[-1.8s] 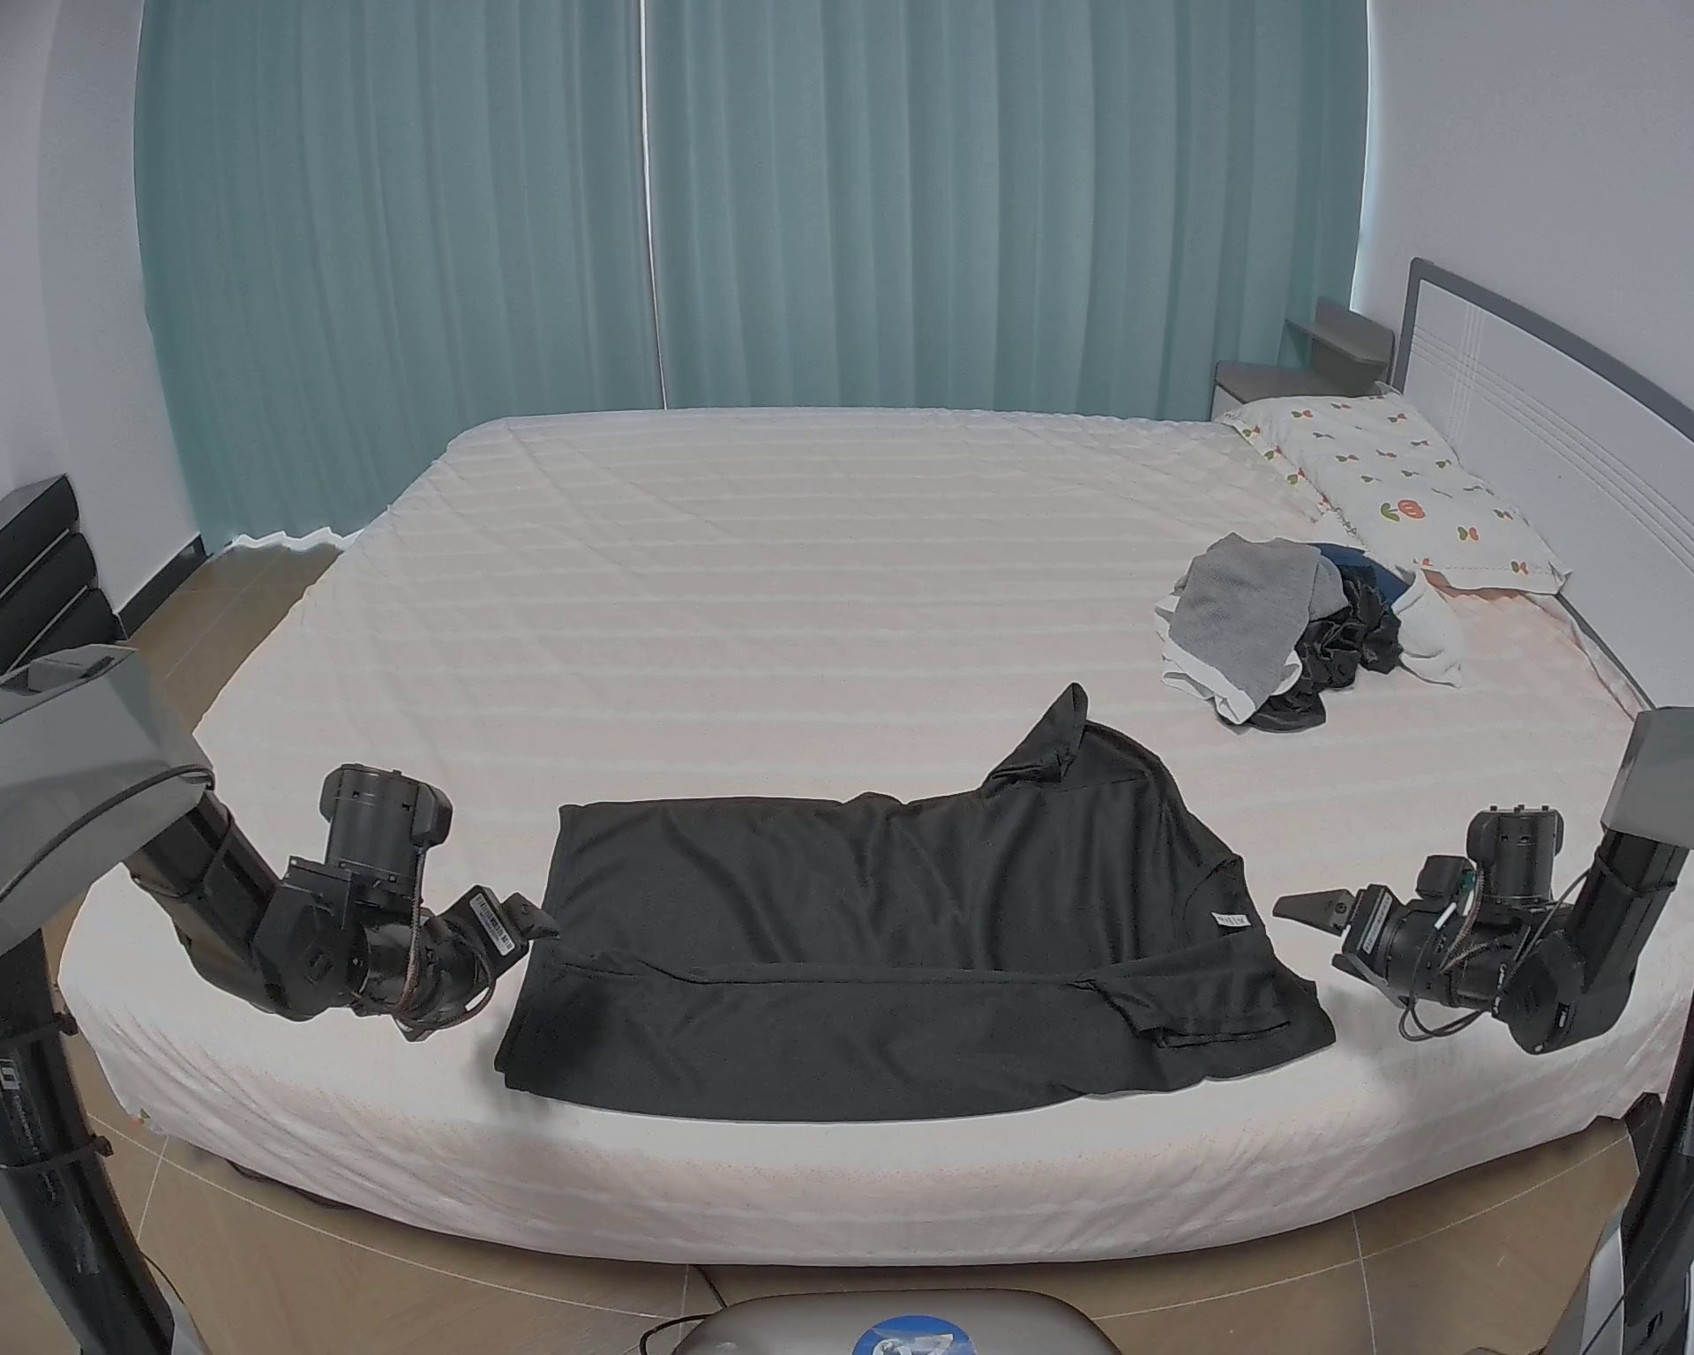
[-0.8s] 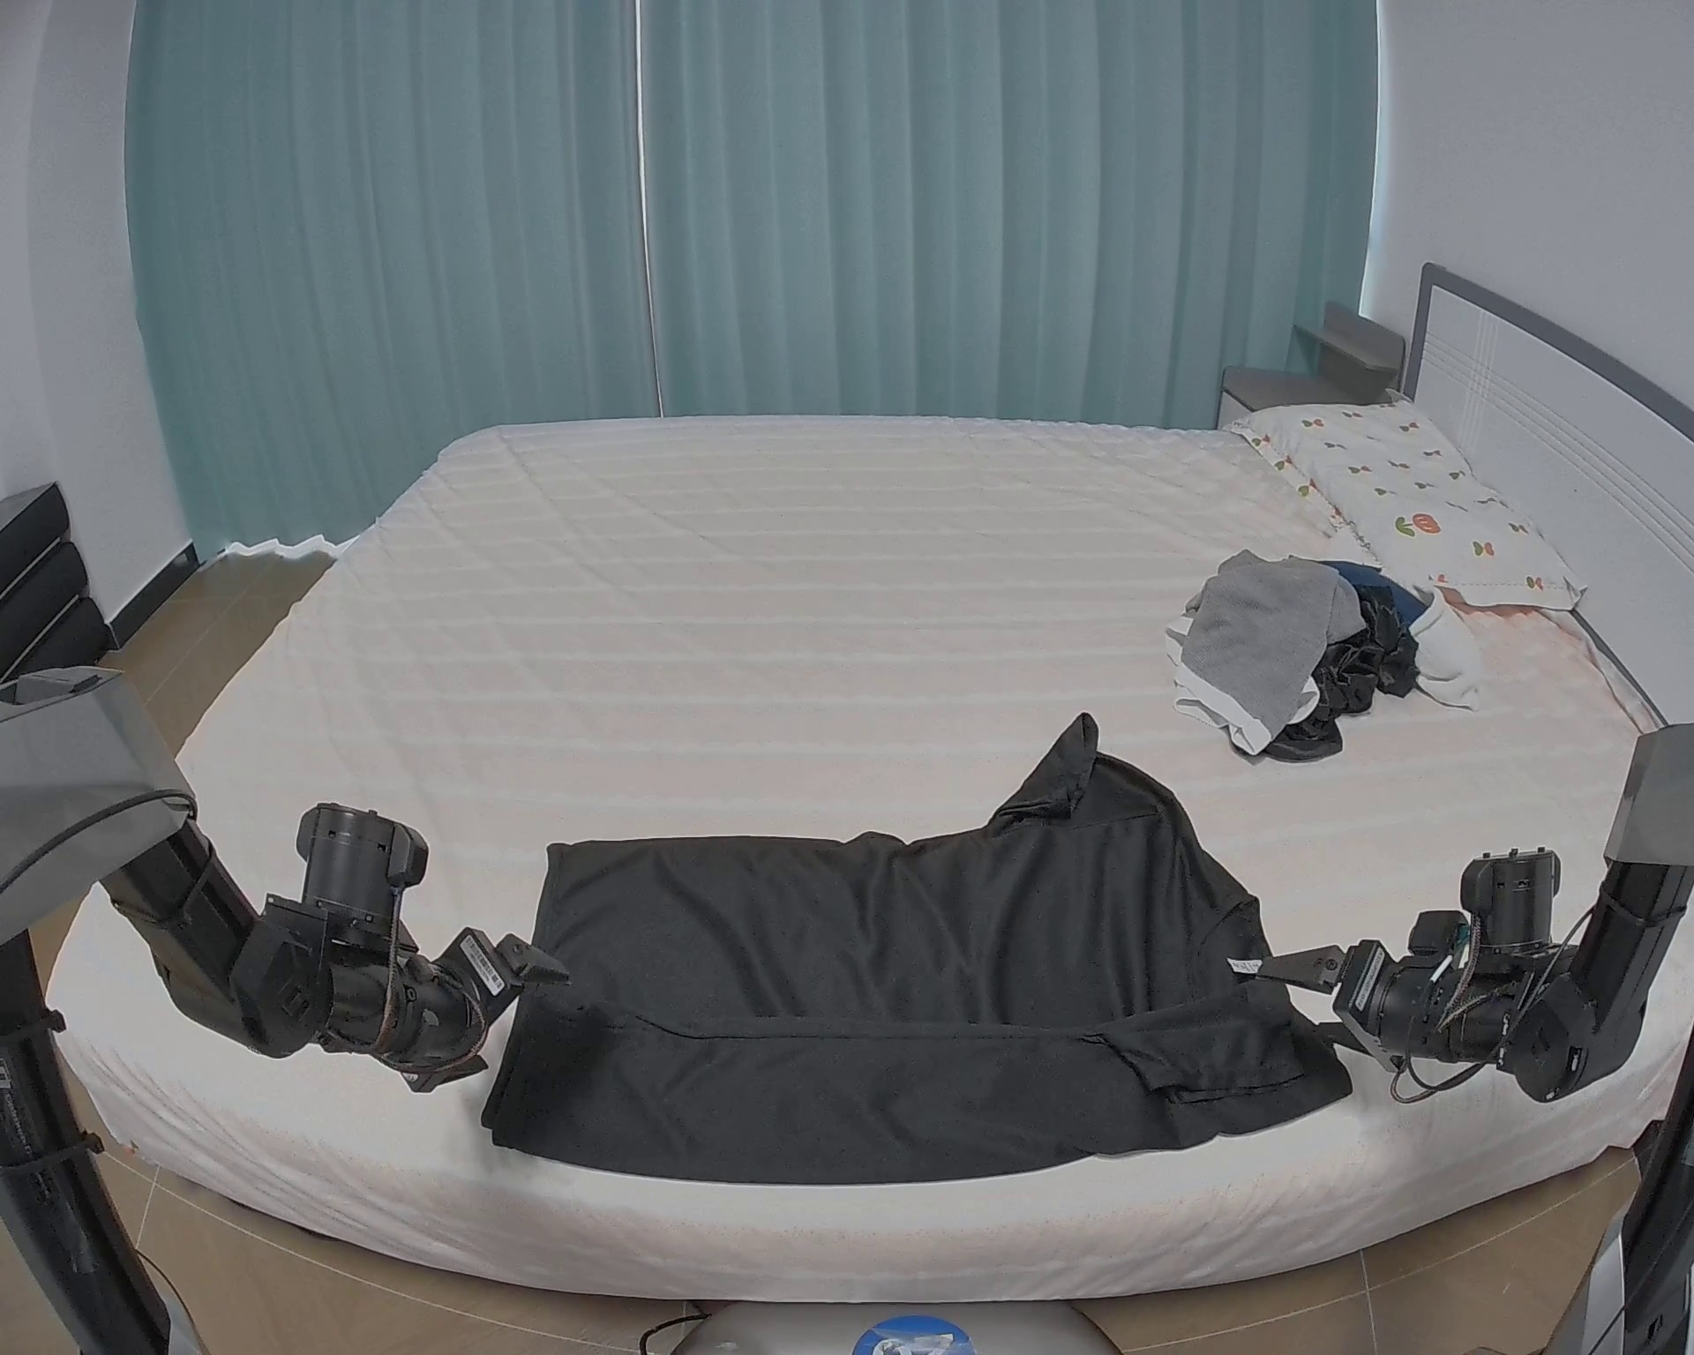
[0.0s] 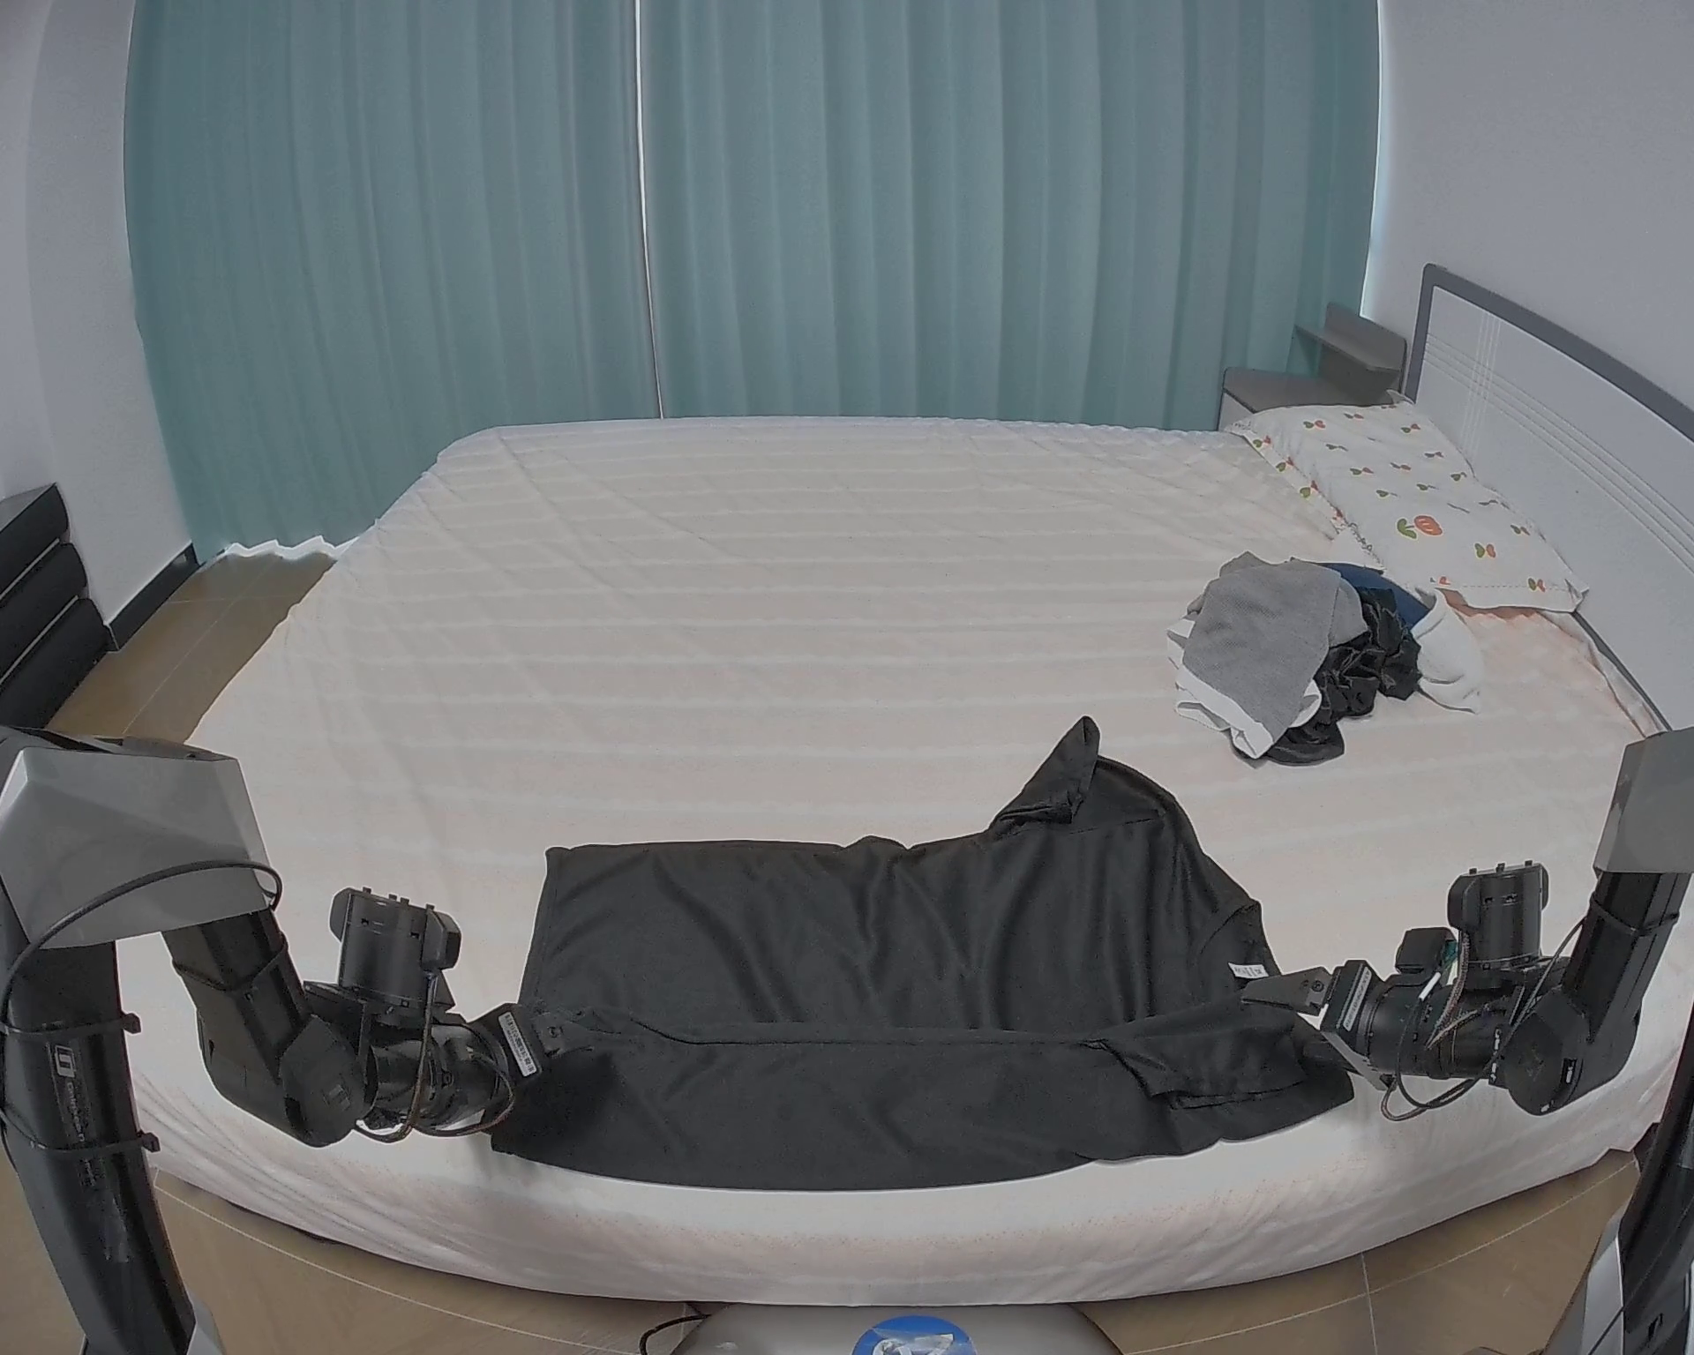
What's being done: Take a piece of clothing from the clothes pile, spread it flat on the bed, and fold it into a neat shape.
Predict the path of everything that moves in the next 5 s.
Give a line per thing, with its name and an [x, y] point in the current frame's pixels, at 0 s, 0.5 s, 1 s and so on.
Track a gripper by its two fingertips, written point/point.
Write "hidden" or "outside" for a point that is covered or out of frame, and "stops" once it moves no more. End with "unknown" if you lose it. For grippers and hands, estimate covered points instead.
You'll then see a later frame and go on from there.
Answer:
robot's left gripper: [494, 1084]/[583, 1038] [491, 1113]/[497, 1111] [452, 1109]/[524, 1084] [476, 1017]/[562, 953] [511, 1035]/[576, 991] [512, 1019]/[518, 1015] stops
robot's right gripper: [1251, 985]/[1310, 1040] [1252, 988]/[1311, 1043] [1254, 987]/[1312, 1042] [1252, 984]/[1311, 1039] [1253, 984]/[1312, 1038] [1262, 967]/[1325, 1016] [1253, 948]/[1316, 992] [1218, 944]/[1282, 972] [1206, 944]/[1270, 966] [1236, 973]/[1239, 974] [1260, 950]/[1263, 951]

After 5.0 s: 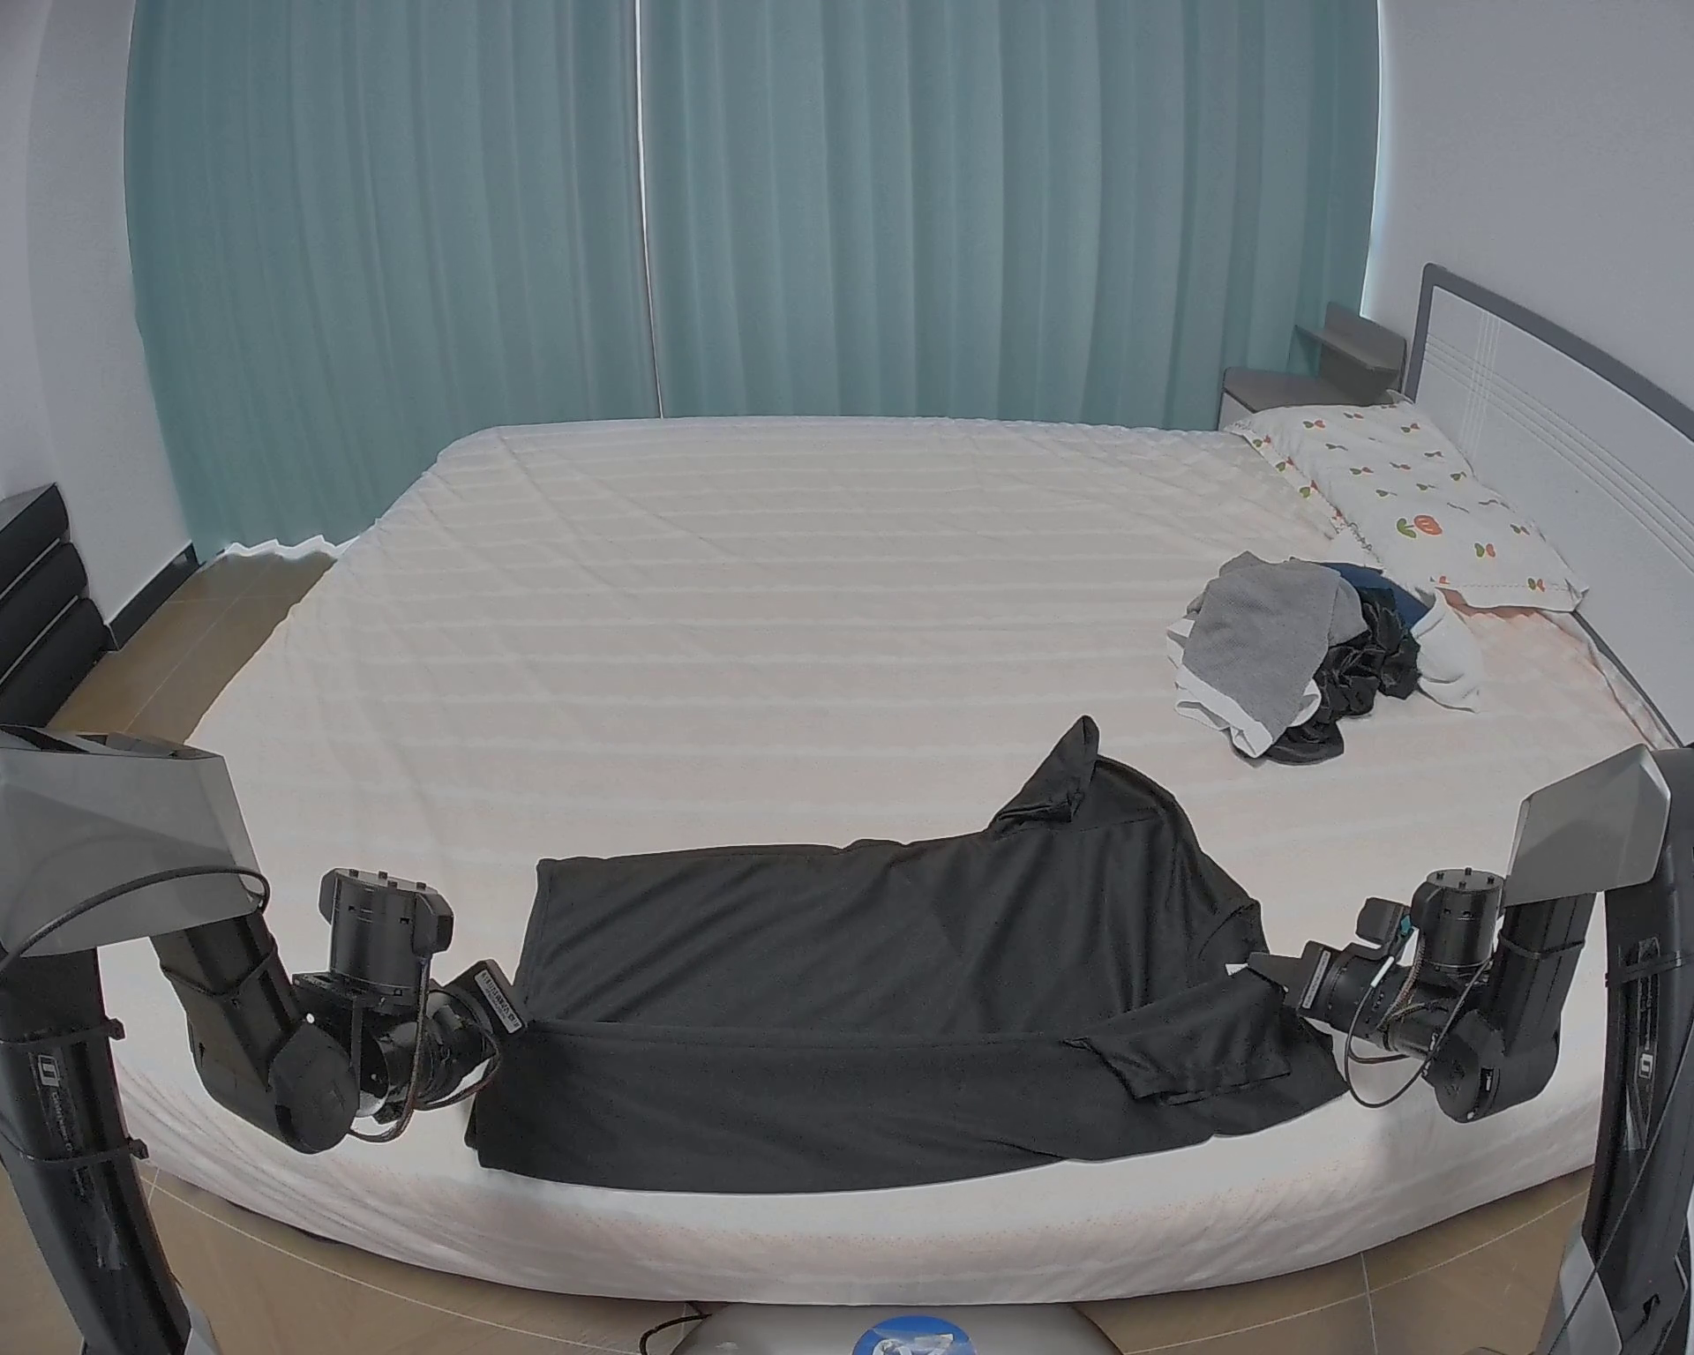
robot's left gripper: [501, 1014]/[506, 1010] [490, 1008]/[496, 1004] [478, 1006]/[484, 1002] [469, 1025]/[475, 1021] [447, 1063]/[453, 1060] [452, 1102]/[459, 1100] [467, 1081]/[474, 1078] [490, 1058]/[496, 1055] [508, 1062]/[514, 1059] [475, 1079]/[564, 1030] [447, 1052]/[532, 987]
robot's right gripper: [1260, 950]/[1263, 951] [1286, 935]/[1289, 937] [1306, 892]/[1308, 894] [1326, 929]/[1329, 931] [1362, 978]/[1364, 980] [1376, 1028]/[1379, 1029] [1367, 989]/[1370, 990] [1321, 965]/[1325, 966] [1278, 967]/[1282, 968] [1239, 966]/[1295, 986] [1263, 931]/[1318, 973]

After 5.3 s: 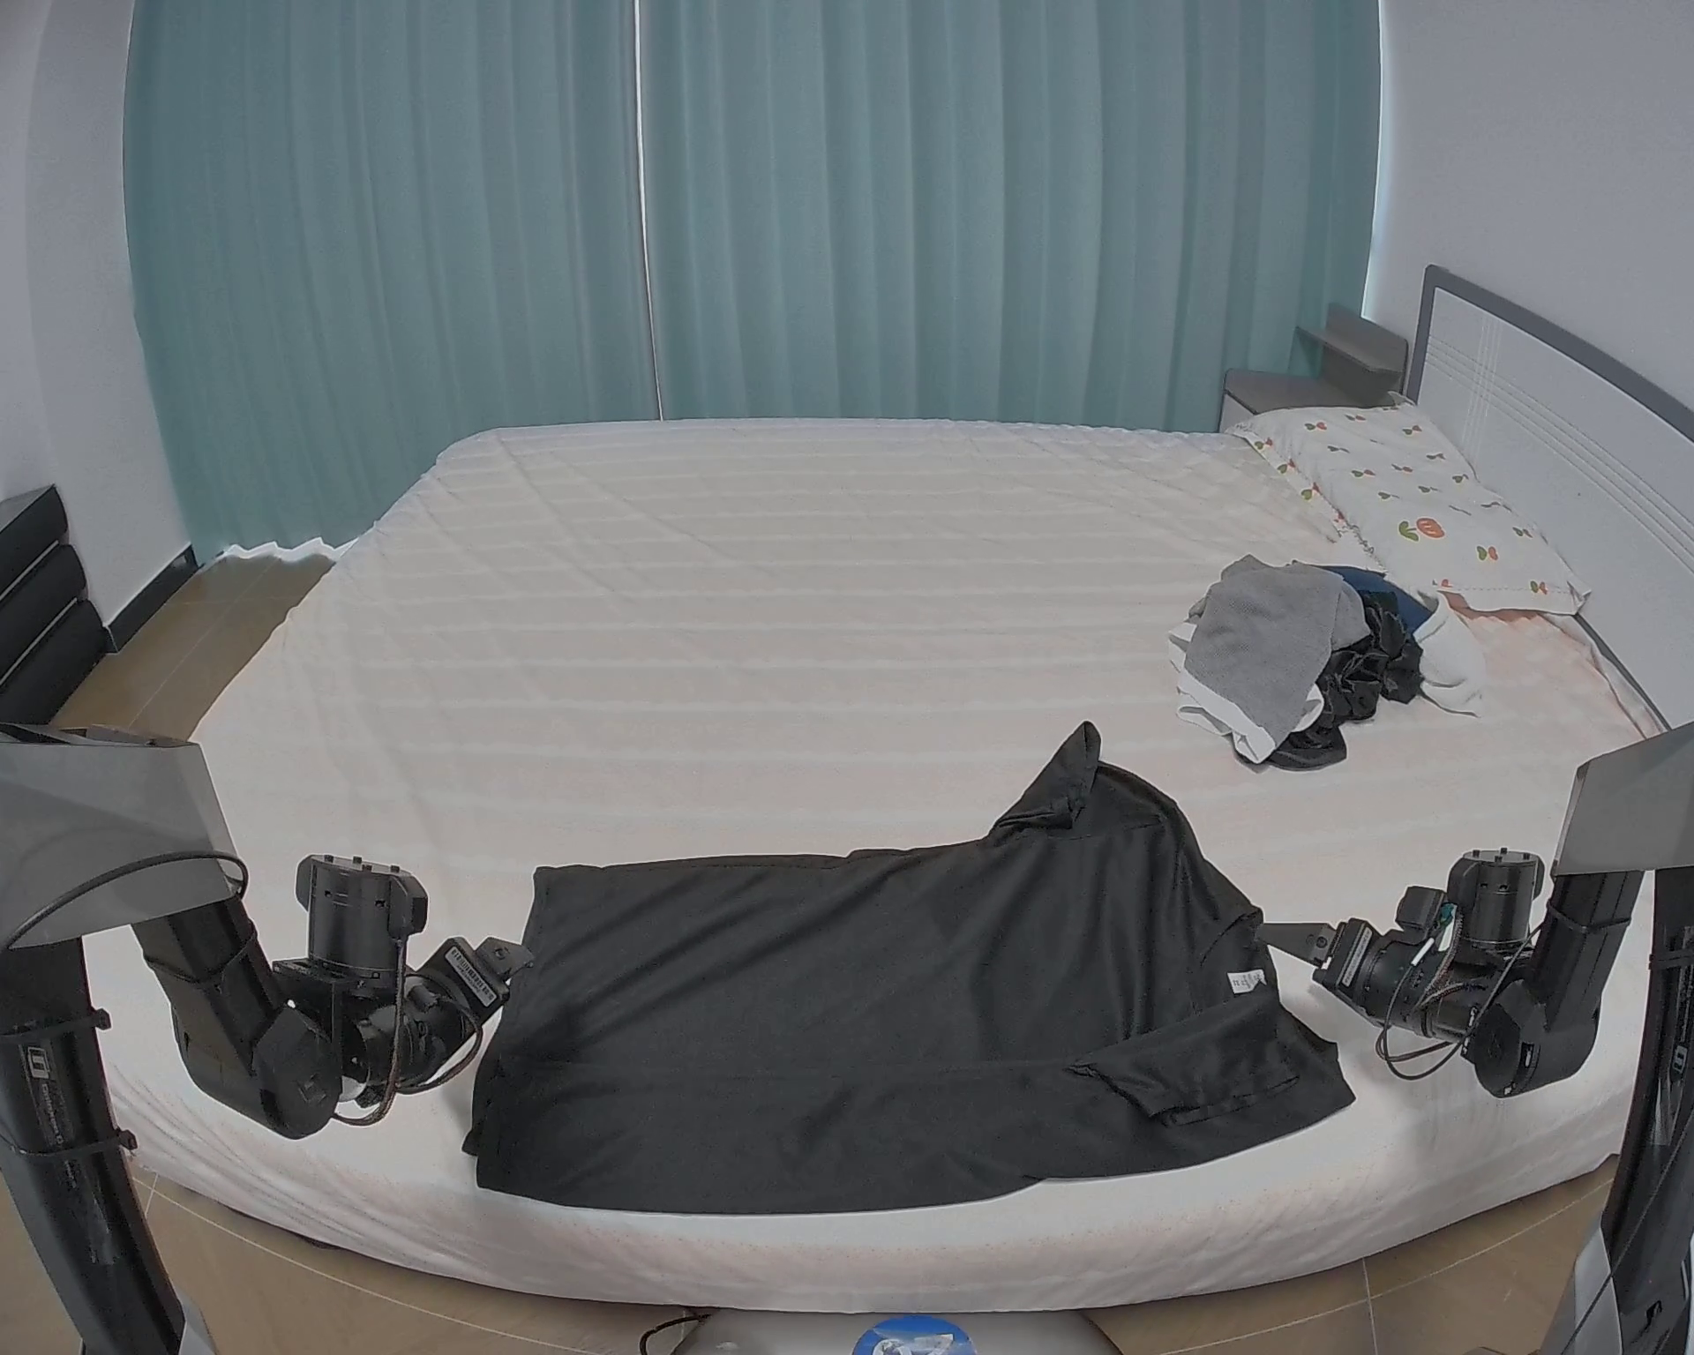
robot's left gripper: [449, 1032]/[526, 956] [457, 984]/[532, 906] [499, 868]/[574, 795] [521, 899]/[595, 836] [521, 911]/[592, 851] [528, 878]/[532, 875] [519, 871]/[523, 867] [516, 878]/[520, 874] [515, 881]/[519, 876] [503, 867]/[507, 863] [467, 845]/[471, 841]
robot's right gripper: [1267, 923]/[1321, 966] [1267, 923]/[1321, 966] [1265, 925]/[1320, 967] [1256, 932]/[1312, 973] [1257, 930]/[1313, 972] [1250, 901]/[1310, 941] [1196, 841]/[1263, 879] [1147, 787]/[1221, 820] [1151, 808]/[1185, 824] [1196, 784]/[1200, 787] [1225, 764]/[1228, 767]

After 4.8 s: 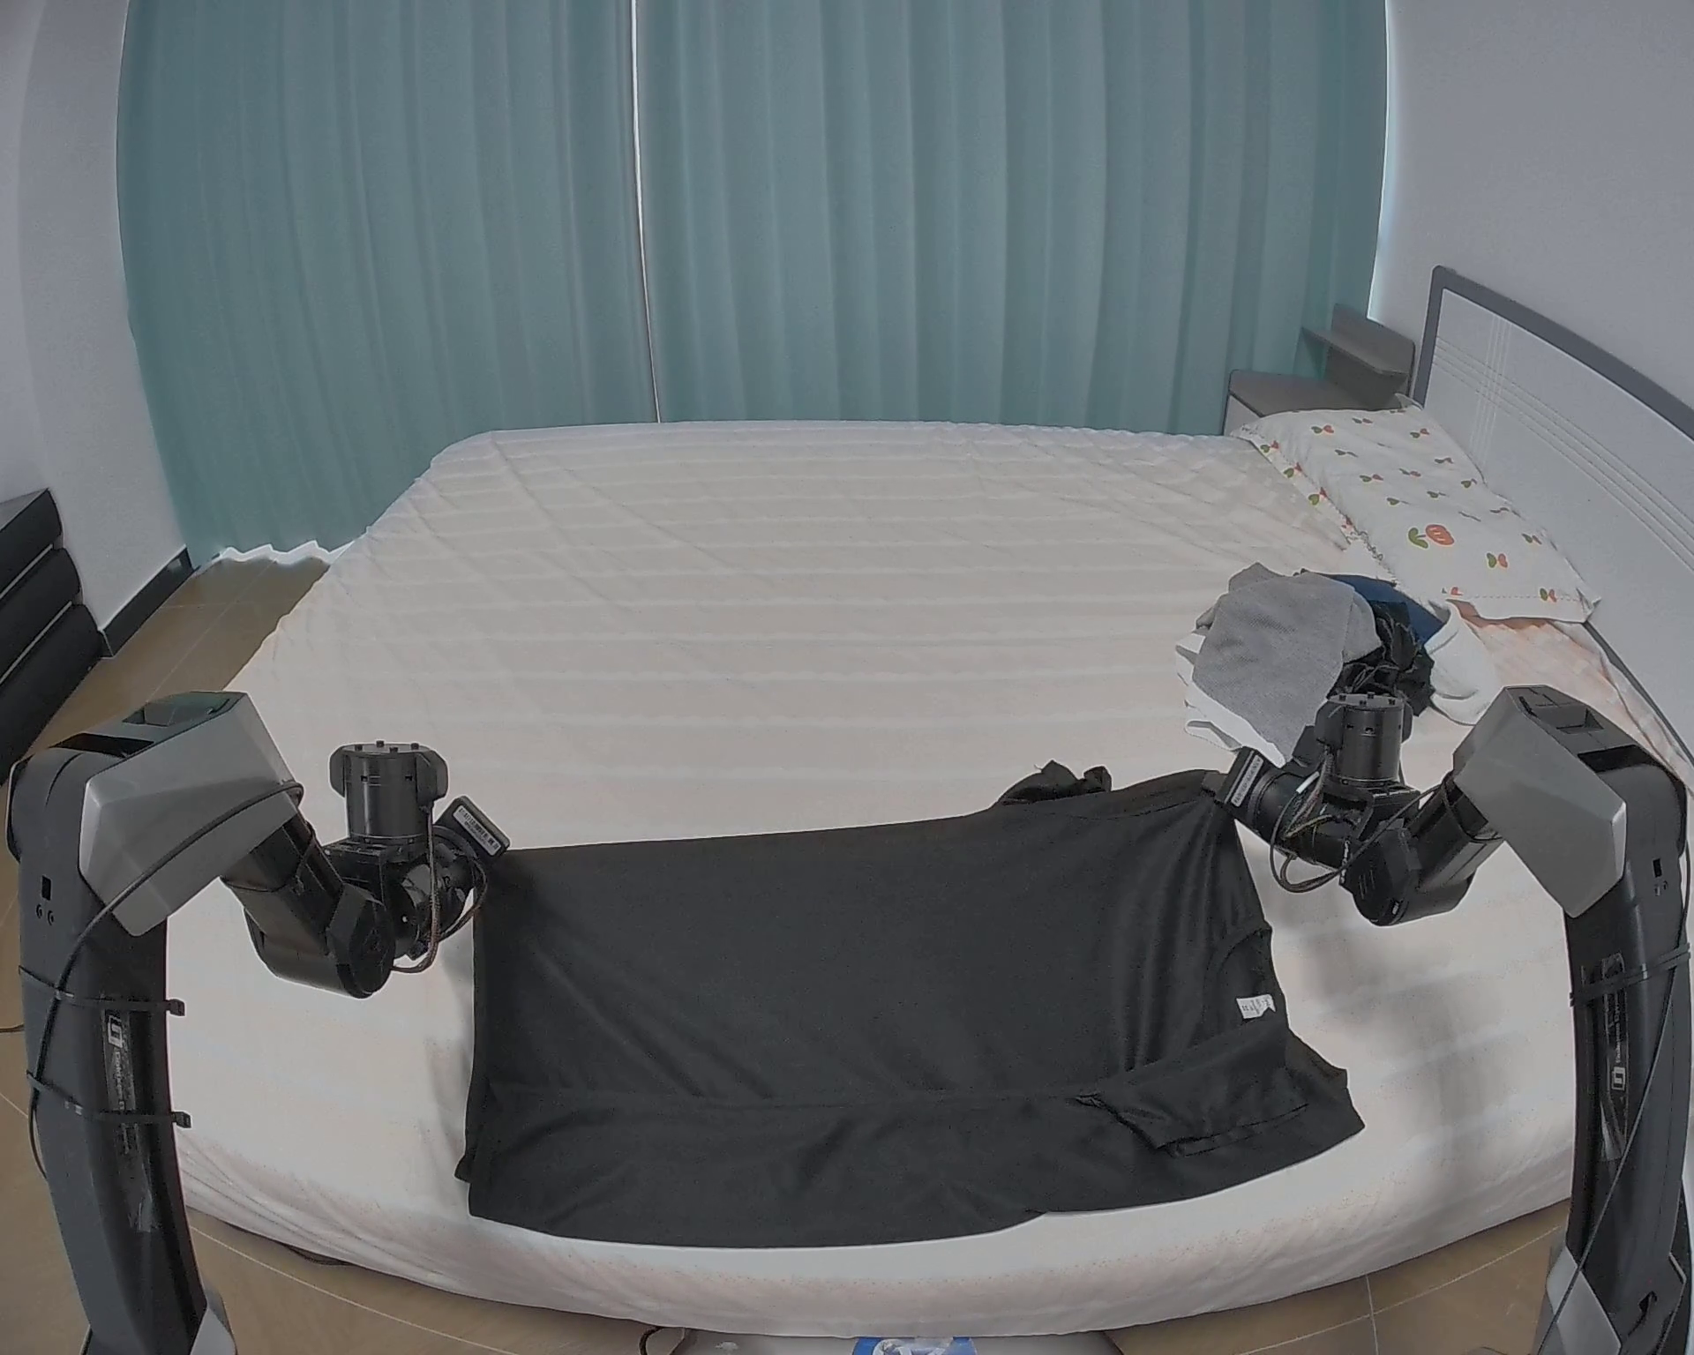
black T-shirt: [905, 1022] [908, 1019] [905, 1027] [905, 1024] [908, 1039] [911, 1054] [913, 1068] [916, 1082] stops
robot's left gripper: [470, 847]/[474, 843] [463, 844]/[467, 840] [461, 842]/[465, 838] [467, 831]/[472, 827] [478, 864]/[482, 861] [472, 894]/[476, 891] [460, 932]/[465, 929] [460, 1032]/[465, 1031] [468, 1066]/[473, 1064] [412, 1069]/[507, 1034] [424, 990]/[508, 935]
robot's right gripper: [1218, 769]/[1222, 772] [1227, 763]/[1231, 766] [1242, 789]/[1245, 792] [1233, 781]/[1237, 783] [1231, 806]/[1235, 809] [1243, 847]/[1247, 849] [1265, 889]/[1269, 891] [1273, 958]/[1277, 960] [1274, 998]/[1278, 999] [1249, 972]/[1318, 994] [1277, 920]/[1338, 957]

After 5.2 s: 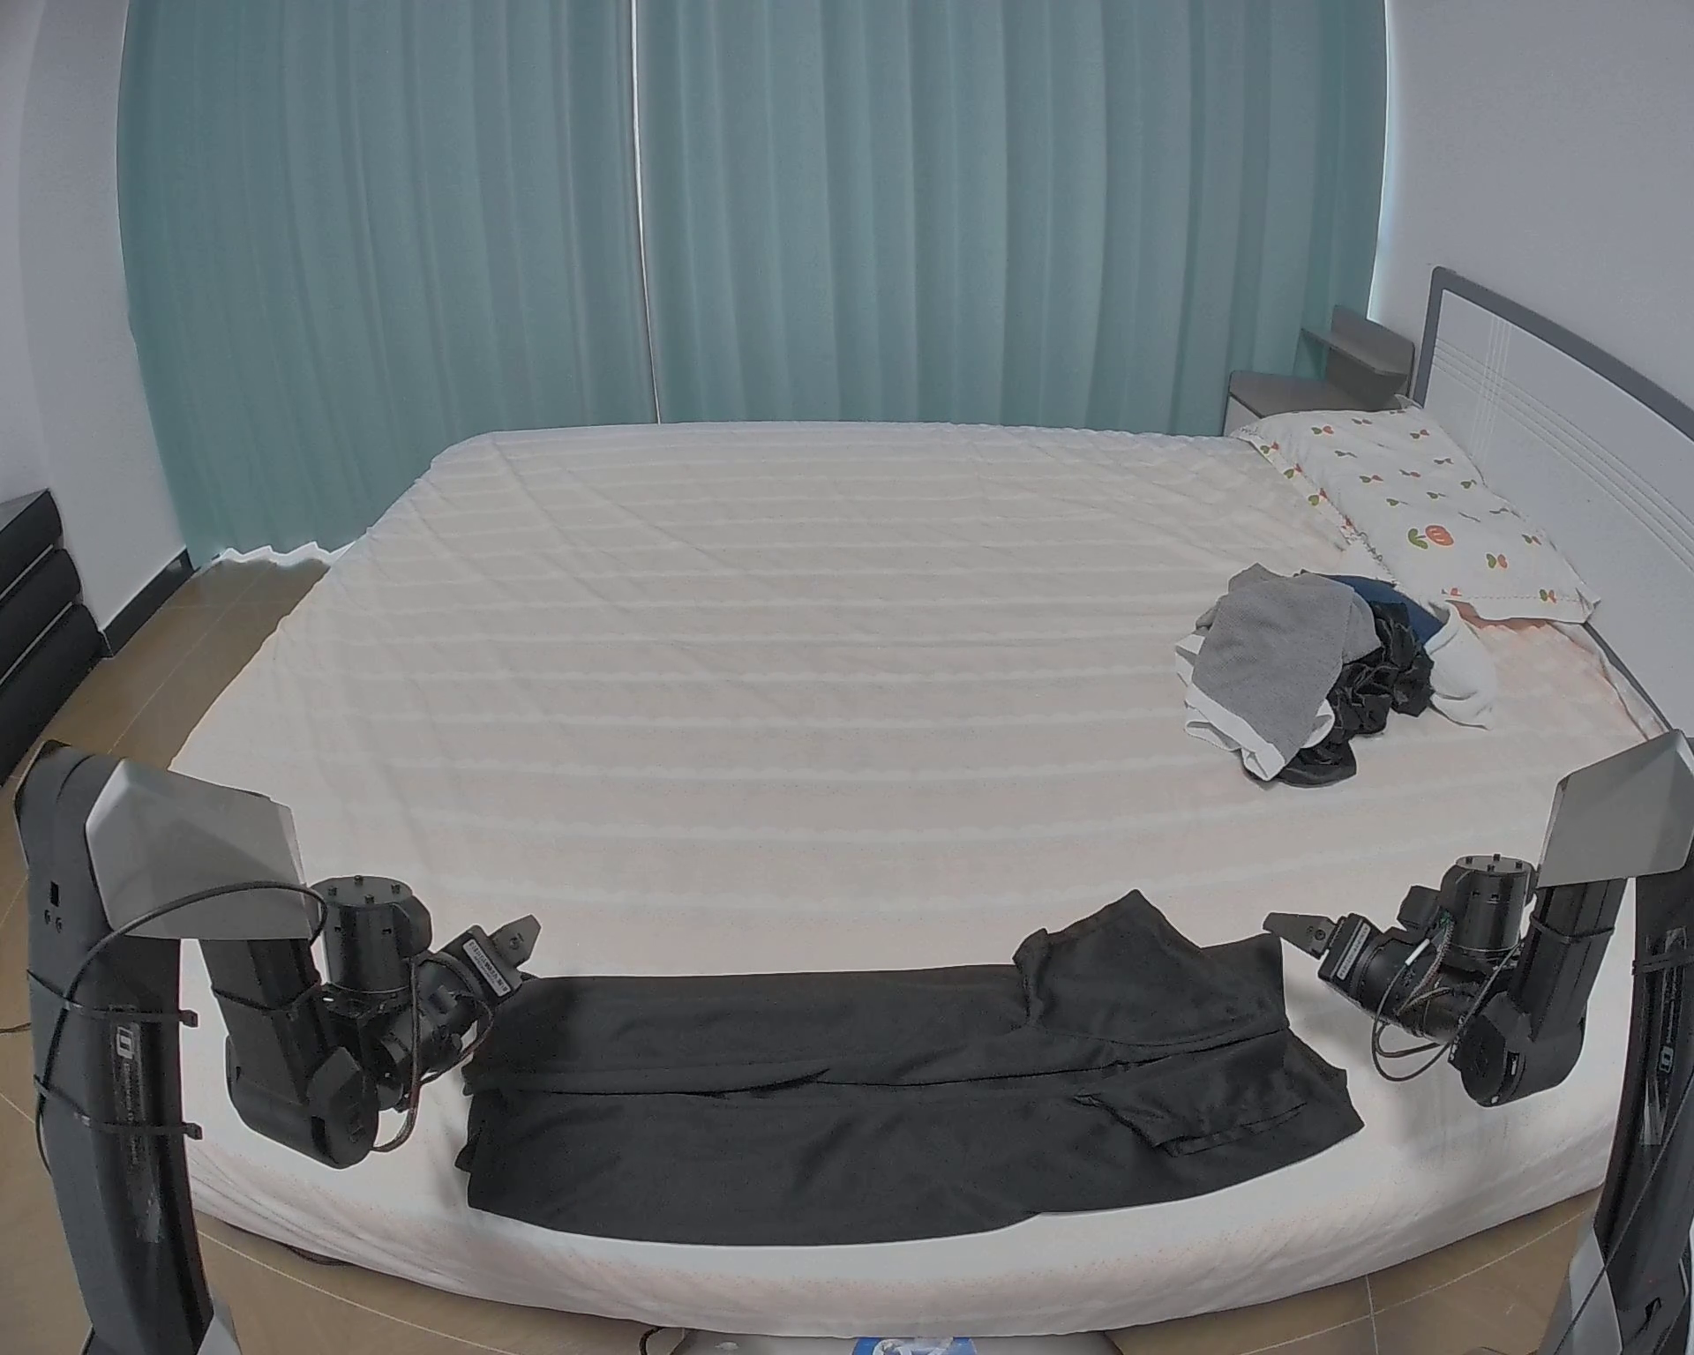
robot's left gripper: [452, 979]/[534, 923] [496, 979]/[519, 963] [498, 981]/[502, 977] [498, 982]/[502, 979] [489, 998]/[513, 977] [452, 1017]/[515, 941] stops
robot's right gripper: [1273, 912]/[1329, 957] [1261, 914]/[1315, 961] [1255, 920]/[1282, 944] [1277, 905]/[1280, 908] [1256, 886]/[1298, 931] [1215, 836]/[1267, 887] [1159, 895]/[1222, 936] [1170, 912]/[1224, 944] [1203, 939]/[1207, 941] [1229, 954]/[1233, 956] [1256, 969]/[1260, 969]

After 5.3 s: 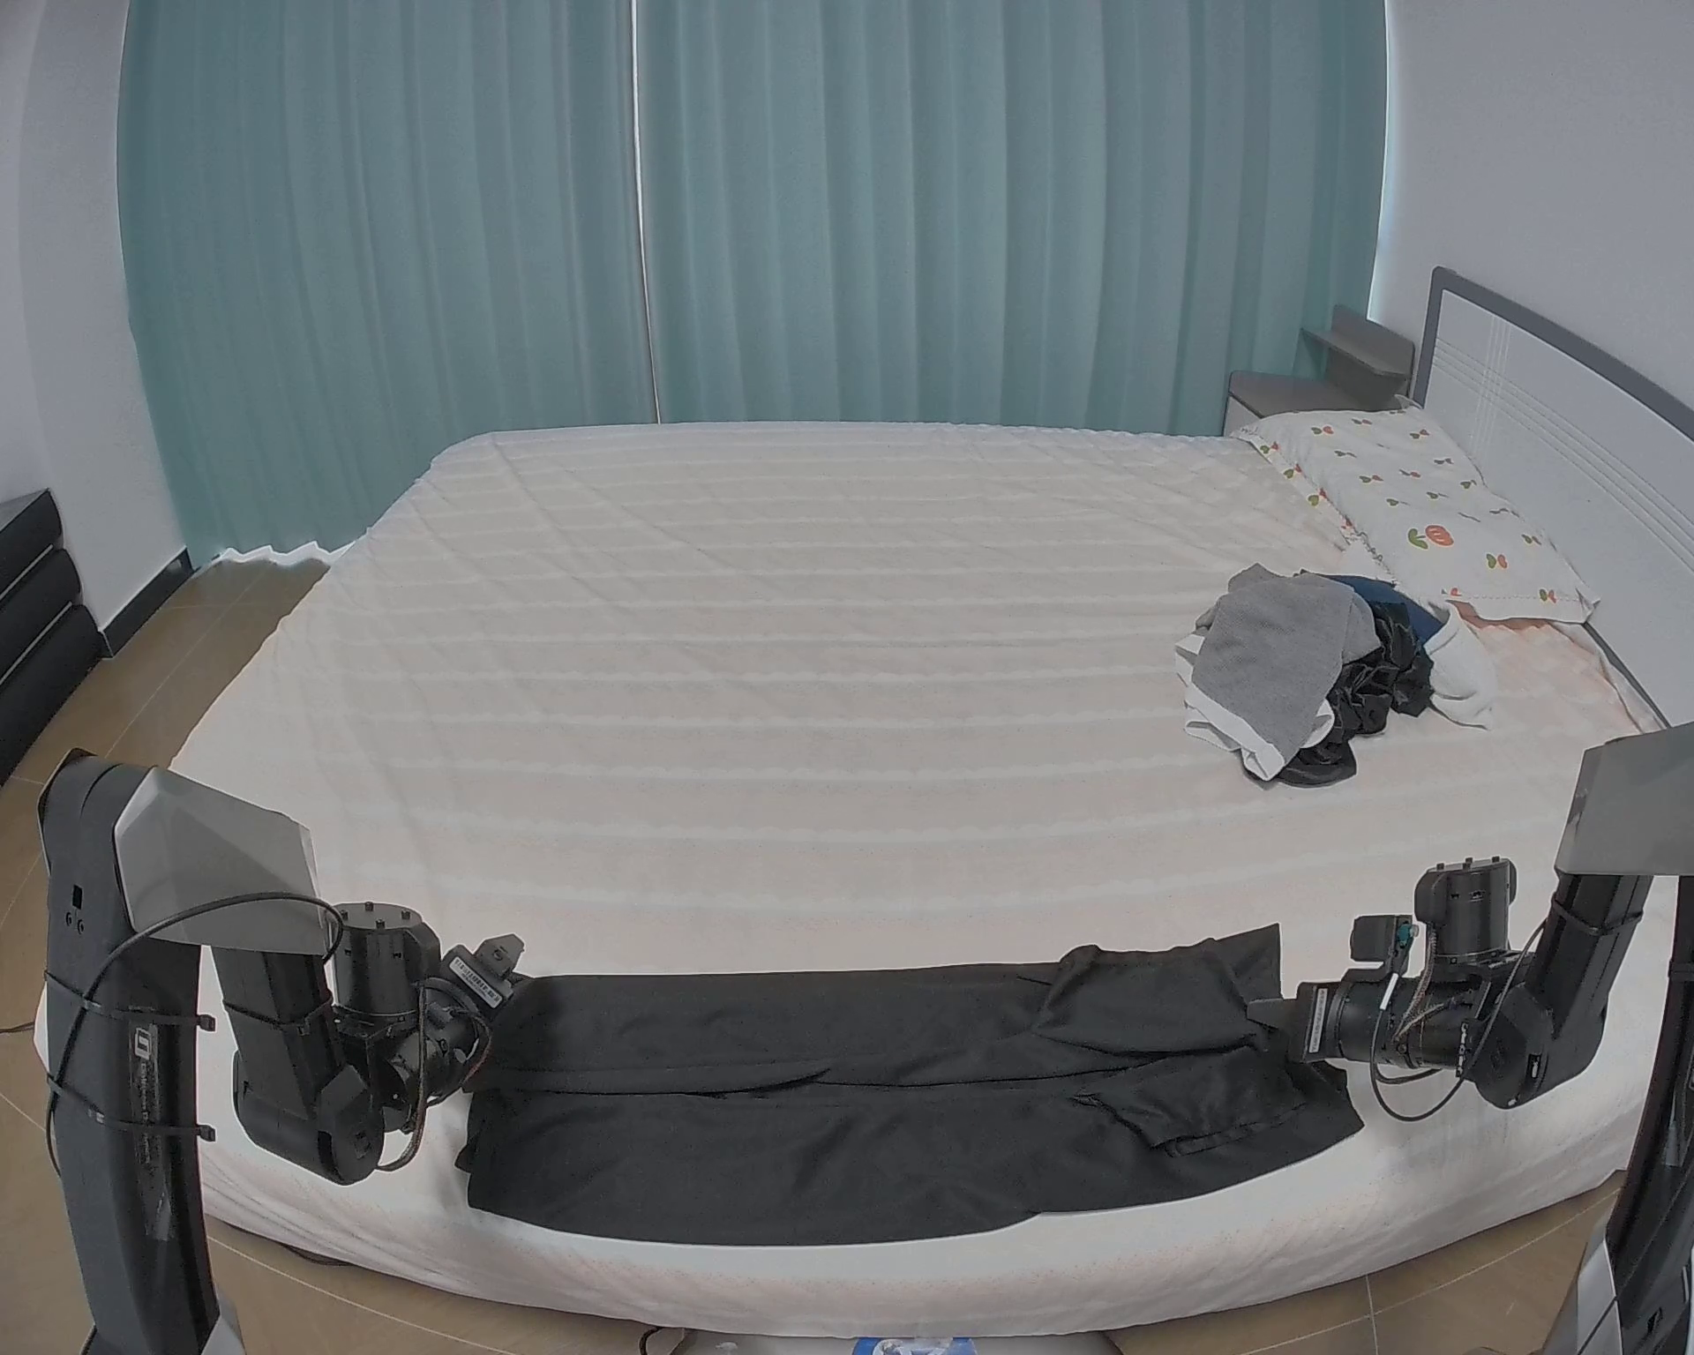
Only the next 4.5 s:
black T-shirt: [911, 1093] [911, 1093] [911, 1093] [911, 1093] [911, 1093] [910, 1084] [906, 1041] [905, 1028] stops
robot's left gripper: [454, 1020]/[516, 943] [454, 1021]/[516, 944] [454, 1021]/[517, 945] [455, 1022]/[518, 946] [448, 1019]/[514, 944] [431, 1001]/[500, 923] [453, 1068]/[517, 982] [472, 1108]/[539, 1027] stops
robot's right gripper: [1255, 1001]/[1259, 1001] [1232, 1008]/[1274, 1007] [1190, 971]/[1264, 984] [1231, 972]/[1235, 973] [1207, 925]/[1279, 942] [1220, 892]/[1291, 932] [1222, 967]/[1278, 1041] [1188, 1012]/[1253, 1077] stops

